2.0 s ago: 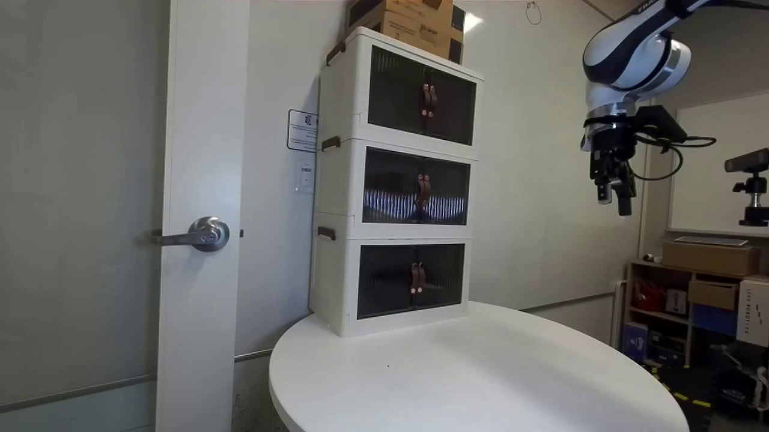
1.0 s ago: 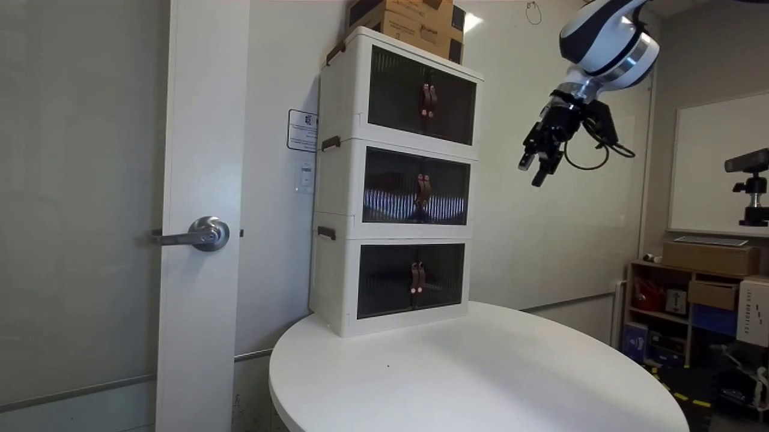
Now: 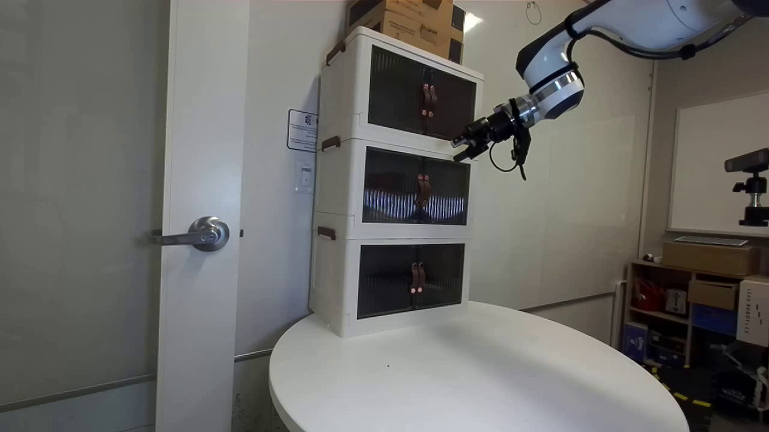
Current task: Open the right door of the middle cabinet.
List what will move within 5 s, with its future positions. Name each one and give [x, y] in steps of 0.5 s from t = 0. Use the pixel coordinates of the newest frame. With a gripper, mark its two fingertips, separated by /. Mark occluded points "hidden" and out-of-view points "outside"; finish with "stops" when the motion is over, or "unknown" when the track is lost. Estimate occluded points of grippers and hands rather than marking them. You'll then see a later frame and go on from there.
gripper: [453, 162]/[450, 148] [440, 176]/[437, 163] [431, 184]/[428, 172] [429, 193]/[426, 182] [431, 194]/[426, 183] [426, 194]/[421, 184] [424, 194]/[420, 183] [426, 196]/[424, 186] [435, 198]/[434, 189] [460, 196]/[450, 188] [494, 194]/[475, 185]

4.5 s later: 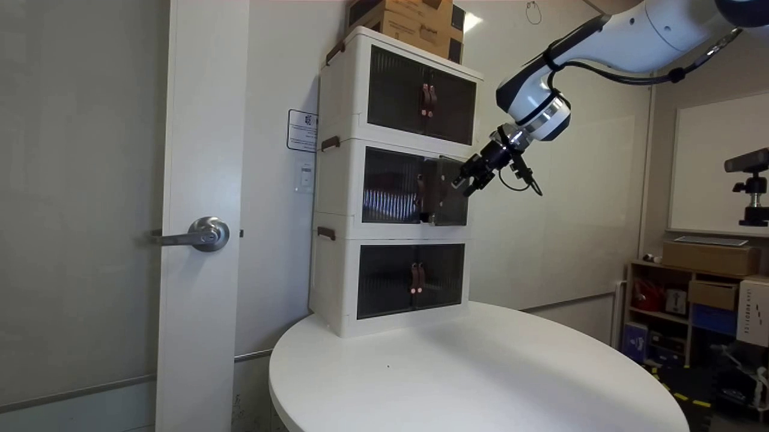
dark translucent cabinet door with brown handle: [453, 192] [453, 192] [453, 192] [453, 192] [453, 192] [453, 192] [453, 192] [460, 192] [475, 192] [483, 193] [490, 194]
gripper: [463, 196]/[452, 188] [496, 194]/[477, 185] [515, 157]/[491, 149] [490, 136]/[464, 127] [469, 151]/[440, 145] [464, 155]/[434, 151] [467, 167]/[437, 166] [483, 170]/[454, 171] [500, 162]/[471, 163] [518, 165]/[489, 168] [523, 165]/[494, 168]

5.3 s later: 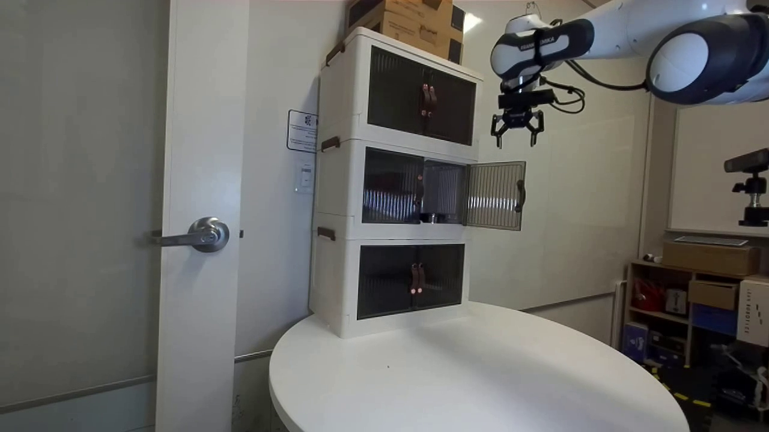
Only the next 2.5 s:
gripper: [531, 147]/[501, 149] [538, 105]/[509, 101] [500, 114]/[474, 103] [515, 131]/[496, 116] [550, 148]/[536, 139] [552, 155]/[533, 146]

